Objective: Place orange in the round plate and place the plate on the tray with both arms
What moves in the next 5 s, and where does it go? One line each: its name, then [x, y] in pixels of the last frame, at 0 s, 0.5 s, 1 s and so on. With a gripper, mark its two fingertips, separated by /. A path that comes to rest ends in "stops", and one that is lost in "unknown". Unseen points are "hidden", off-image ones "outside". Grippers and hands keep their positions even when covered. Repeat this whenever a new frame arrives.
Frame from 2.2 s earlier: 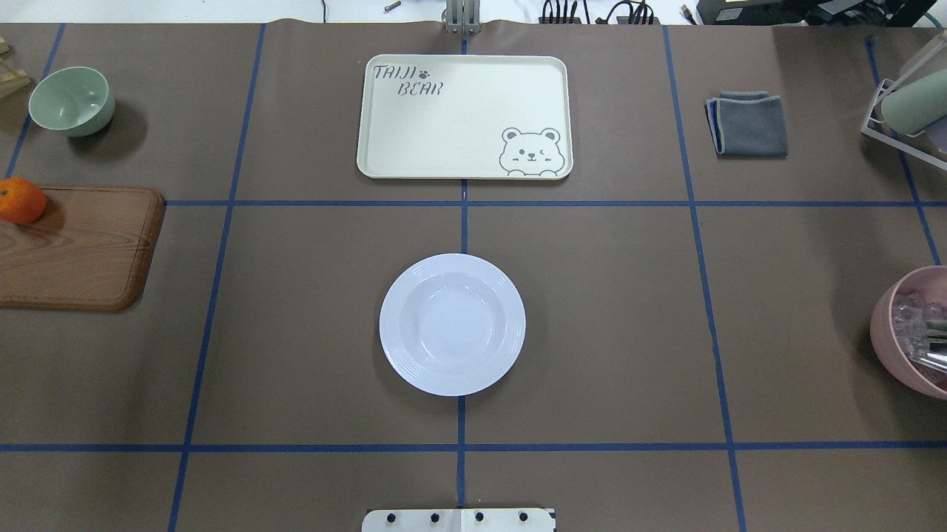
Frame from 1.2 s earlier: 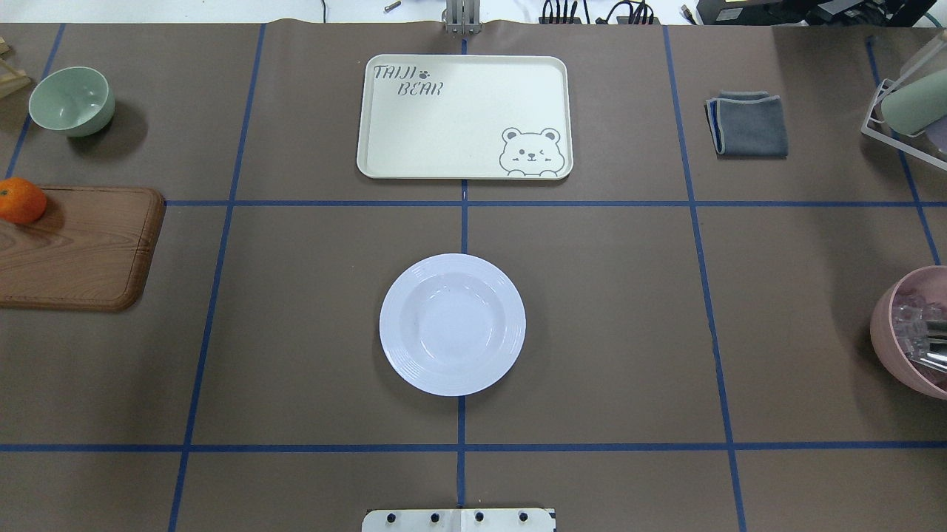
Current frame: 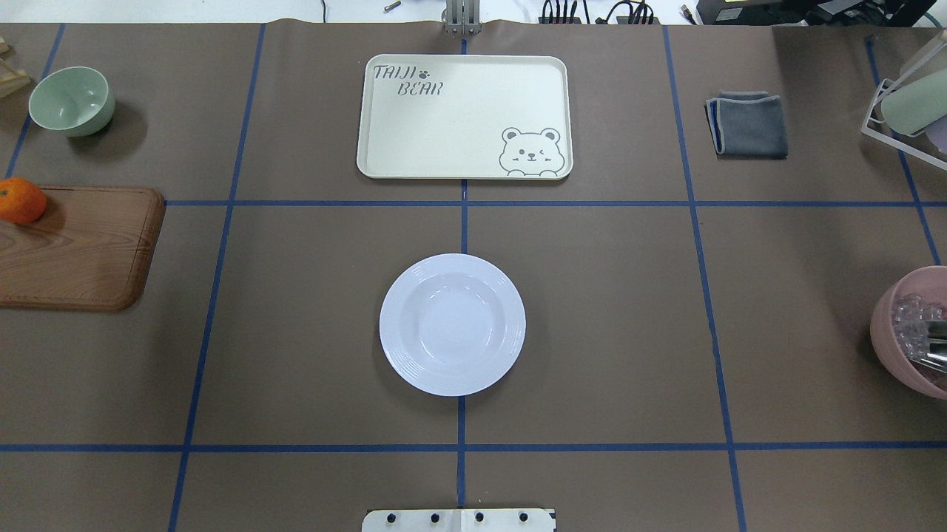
orange: [19, 201] [19, 201] [20, 201] [22, 200] [24, 202] [26, 206] [28, 210] [32, 205] [57, 188] [192, 180] [342, 223]
robot's left gripper: outside outside outside/[26, 202] outside/[44, 213] [10, 187]/[57, 204] [12, 189]/[59, 207] [8, 196]/[54, 213] [22, 196]/[57, 210] [51, 176]/[84, 187] [177, 166]/[215, 170] [332, 208]/[371, 216]
robot's right gripper: outside [850, 160]/[907, 161] [839, 162]/[895, 165] [838, 162]/[894, 164] [837, 162]/[894, 164] [838, 162]/[895, 163] [838, 162]/[895, 163] [837, 162]/[894, 163] [836, 161]/[893, 163] [834, 159]/[891, 161] [829, 153]/[886, 156]

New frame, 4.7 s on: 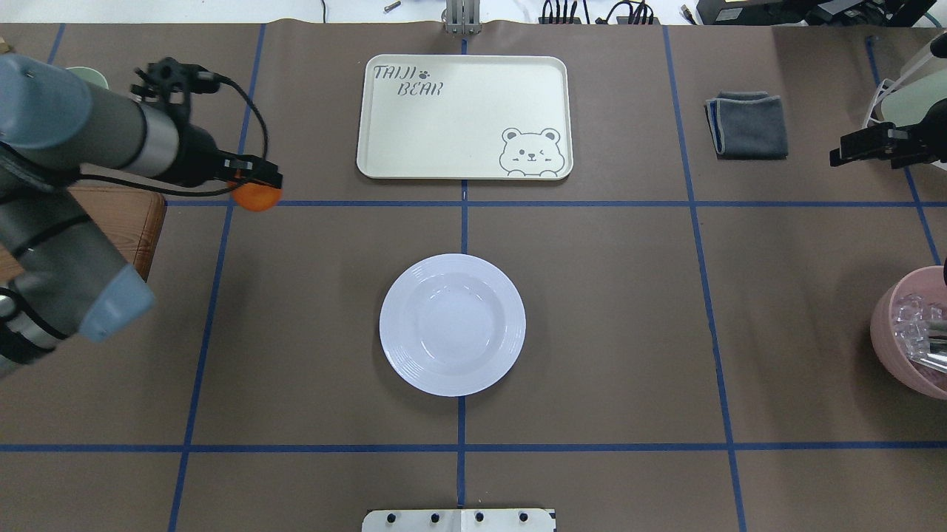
orange: [256, 189] [388, 242] [422, 281] [446, 320] stops
robot's left gripper: [238, 177]/[277, 182] [373, 229]/[414, 237] [425, 294]/[467, 305] [424, 301]/[478, 314] [387, 249]/[444, 258] [197, 128]/[250, 152] outside/[18, 88] outside outside outside outside
robot's right gripper: [833, 159]/[890, 161] [824, 147]/[881, 152] [819, 142]/[875, 149] [803, 142]/[859, 152] [764, 145]/[818, 161] [687, 164]/[735, 188] [589, 231]/[632, 261] [535, 314]/[572, 345] [498, 353]/[534, 382] [500, 357]/[535, 382] [489, 347]/[515, 366]

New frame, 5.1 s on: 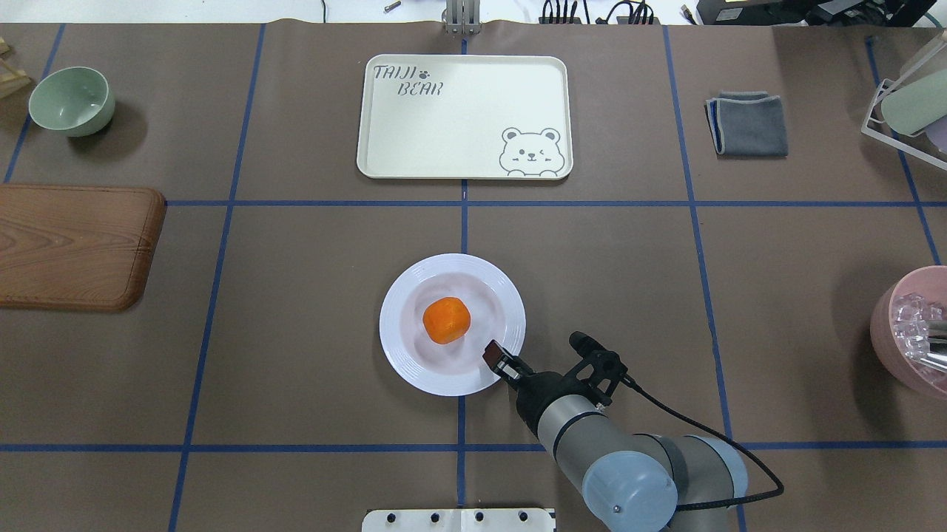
orange: [447, 321] [435, 311] [426, 292] [422, 262] [418, 229] [415, 195] [438, 125] [445, 85] [453, 77] [457, 81] [460, 88]
white round plate: [453, 324] [446, 321] [442, 315] [438, 286] [434, 251] [432, 215] [452, 145] [453, 102] [458, 91] [462, 97] [465, 108]
robot's right gripper: [490, 345]/[515, 363] [494, 340]/[503, 347] [491, 331]/[498, 338] [491, 309]/[493, 312] [483, 277]/[484, 280] [487, 223]/[488, 226] [505, 157]/[506, 160] [496, 112]/[496, 115] [493, 101]/[494, 104] [497, 106]/[499, 113] [522, 127]/[544, 167]

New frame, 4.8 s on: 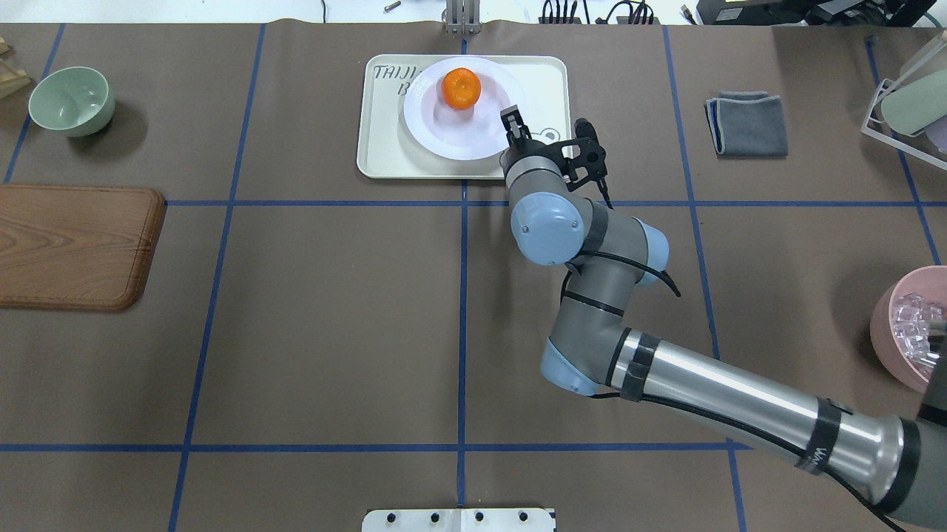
robot's right gripper: [514, 118]/[526, 148] [540, 130]/[574, 166] [684, 123]/[731, 139] [882, 133]/[935, 132] outside outside outside outside outside stops

